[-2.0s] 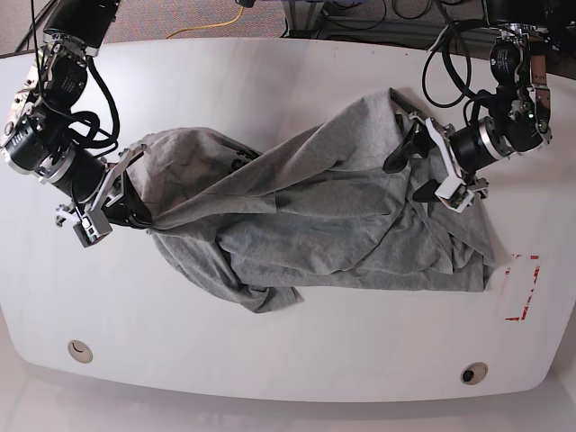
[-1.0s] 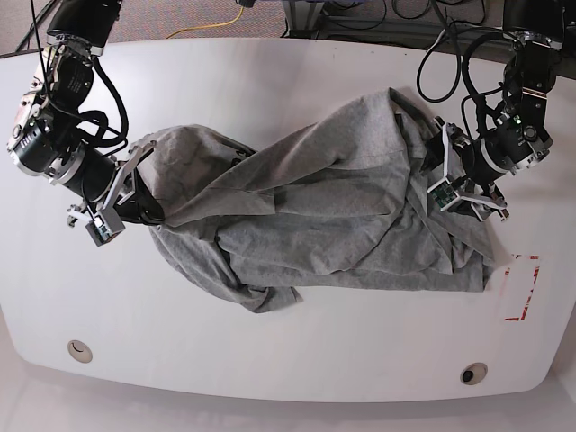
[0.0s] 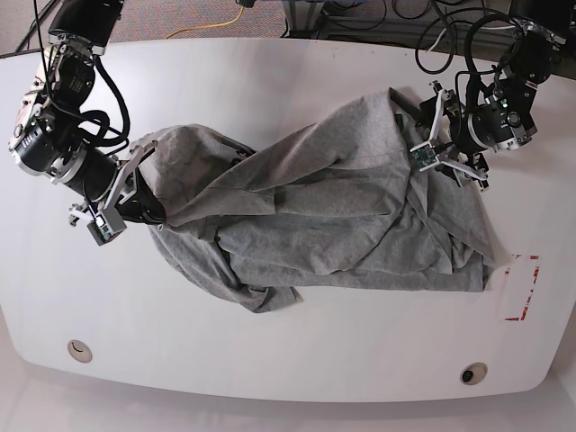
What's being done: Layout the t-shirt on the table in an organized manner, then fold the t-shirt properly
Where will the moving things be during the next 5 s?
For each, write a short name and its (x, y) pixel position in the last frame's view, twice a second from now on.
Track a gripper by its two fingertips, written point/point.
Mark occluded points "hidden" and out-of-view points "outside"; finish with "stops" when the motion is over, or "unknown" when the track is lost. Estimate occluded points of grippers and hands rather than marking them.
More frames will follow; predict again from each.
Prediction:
gray t-shirt: (320, 212) (320, 212) (320, 212) (320, 212) (321, 213) (317, 217) (300, 231) (297, 262) (296, 322) (295, 367) (308, 381)
robot's left gripper: (433, 168)/(417, 136) (434, 169)/(417, 138) (416, 167)/(402, 134) (410, 159)/(401, 139) (403, 153)/(403, 152) (458, 221)/(458, 220) (462, 272)/(461, 272) (484, 357)/(483, 356) outside outside outside
robot's right gripper: (162, 221)/(161, 221) (162, 221)/(161, 221) (162, 221)/(161, 221) (165, 220)/(164, 221) (165, 220)/(164, 221) (144, 238)/(143, 239) (133, 271)/(132, 271) (102, 330)/(101, 331) (88, 411)/(87, 412) outside outside

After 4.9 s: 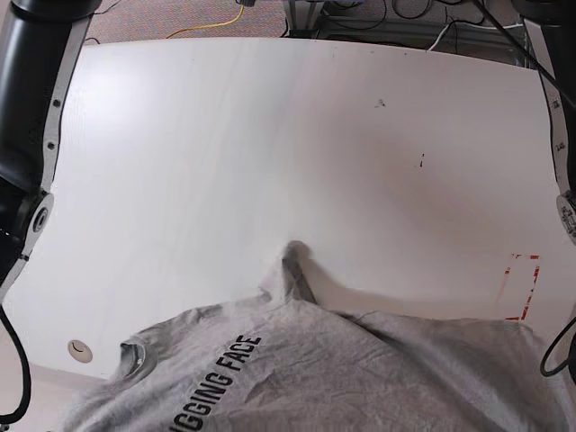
gray t-shirt: (311, 382) (295, 375) (309, 330) (328, 281) (336, 265) (339, 263) stops
robot's left gripper: outside outside (543, 404)/(543, 404) (545, 312)/(544, 312) (514, 228)/(513, 227) (502, 199)/(502, 198) (502, 190)/(501, 190) (500, 186)/(499, 185) stops
robot's right gripper: outside outside (56, 363)/(55, 363) (99, 276)/(98, 276) (155, 220)/(139, 227) (198, 212)/(161, 229) (233, 232)/(197, 250) (239, 270)/(206, 280) (244, 268)/(213, 274) (241, 264)/(221, 268) (231, 266)/(230, 266)

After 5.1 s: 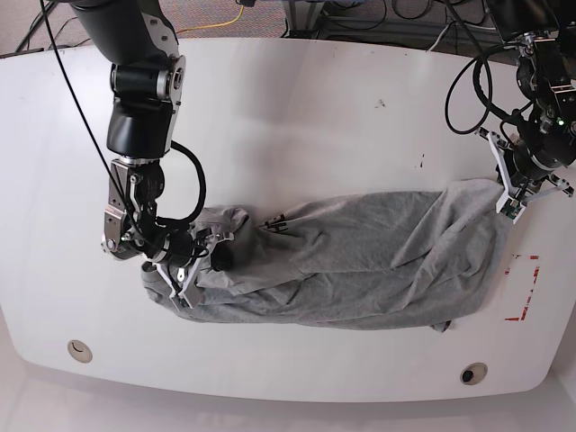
gray t-shirt: (341, 261) (353, 261) (336, 246) (319, 231) (306, 218) (308, 209) stops
robot's left gripper: (499, 186)/(499, 186) (502, 200)/(501, 200) (493, 205)/(492, 204) (498, 193)/(497, 193) (513, 183)/(513, 183) (524, 167)/(524, 166) stops
robot's right gripper: (229, 268)/(228, 268) (205, 302)/(204, 302) (185, 253)/(184, 253) (189, 162)/(188, 163) (189, 114)/(188, 115) (192, 95)/(160, 119) (175, 150)/(140, 168) (175, 130)/(151, 136) (185, 130)/(161, 136) (189, 128)/(166, 132) (190, 129)/(169, 133)

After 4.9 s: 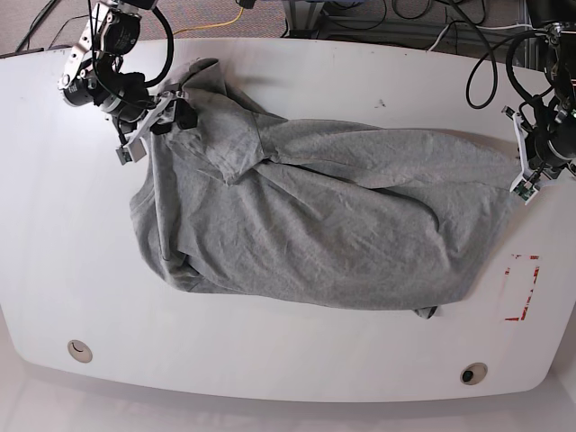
robot's right gripper: (191, 129)/(169, 133) (188, 134)/(188, 134) (196, 153)/(196, 153) (191, 147)/(169, 151) (199, 131)/(166, 136) (199, 125)/(166, 129) (206, 117)/(173, 122) (193, 122)/(187, 123) (192, 119)/(192, 119) (209, 117)/(208, 117) (213, 70)/(213, 70)

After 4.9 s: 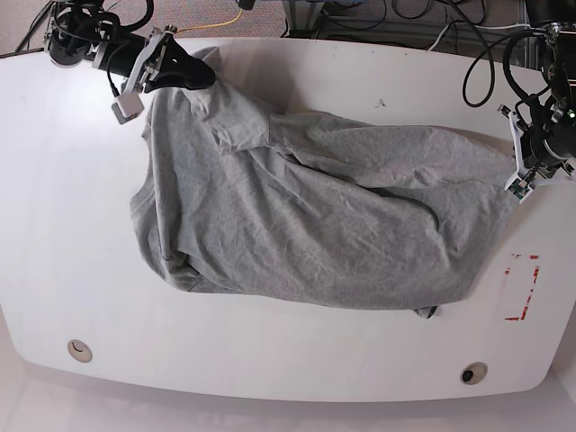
gray t-shirt: (306, 202) (303, 186) (304, 177) (305, 170) (305, 170) (305, 169) (305, 169) (305, 170) (297, 179) (285, 193) (283, 196)
robot's left gripper: (520, 166)/(519, 165) (525, 167)/(524, 167) (536, 172)/(536, 172) (537, 171)/(536, 171) (537, 171)/(536, 171) (536, 171)/(535, 171) (536, 171)/(535, 171) (535, 171)/(535, 171) (525, 167)/(525, 167) (523, 167)/(522, 166) (520, 166)/(519, 164)
robot's right gripper: (211, 81)/(211, 82) (247, 16)/(246, 16) outside/(234, 2) (209, 21)/(177, 51) (161, 98)/(122, 114) (164, 107)/(127, 116) (161, 108)/(147, 112) (163, 109)/(161, 110) (123, 140)/(121, 140) (118, 168)/(116, 169) (123, 169)/(114, 171)

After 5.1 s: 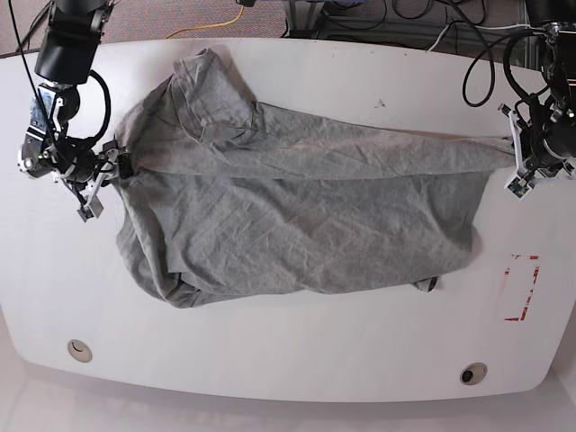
gray t-shirt: (283, 196) (281, 189) (280, 189) (280, 189) (280, 189) (280, 189) (279, 185) (284, 169) (274, 149) stops
robot's left gripper: (522, 166)/(516, 161) (501, 162)/(484, 142) (505, 177)/(484, 153) (509, 195)/(488, 171) (514, 195)/(493, 171) (514, 195)/(493, 171) (514, 195)/(493, 171) (514, 195)/(493, 171) (515, 195)/(493, 172) (514, 196)/(493, 172) (515, 226)/(492, 203)
robot's right gripper: (129, 168)/(110, 173) (141, 142)/(105, 157) (178, 130)/(142, 155) (231, 104)/(198, 133) (243, 99)/(209, 128) (240, 106)/(236, 110) (233, 97)/(232, 98) (203, 66)/(202, 67) (189, 49)/(186, 53) (206, 36)/(173, 71) (141, 134)/(99, 166)

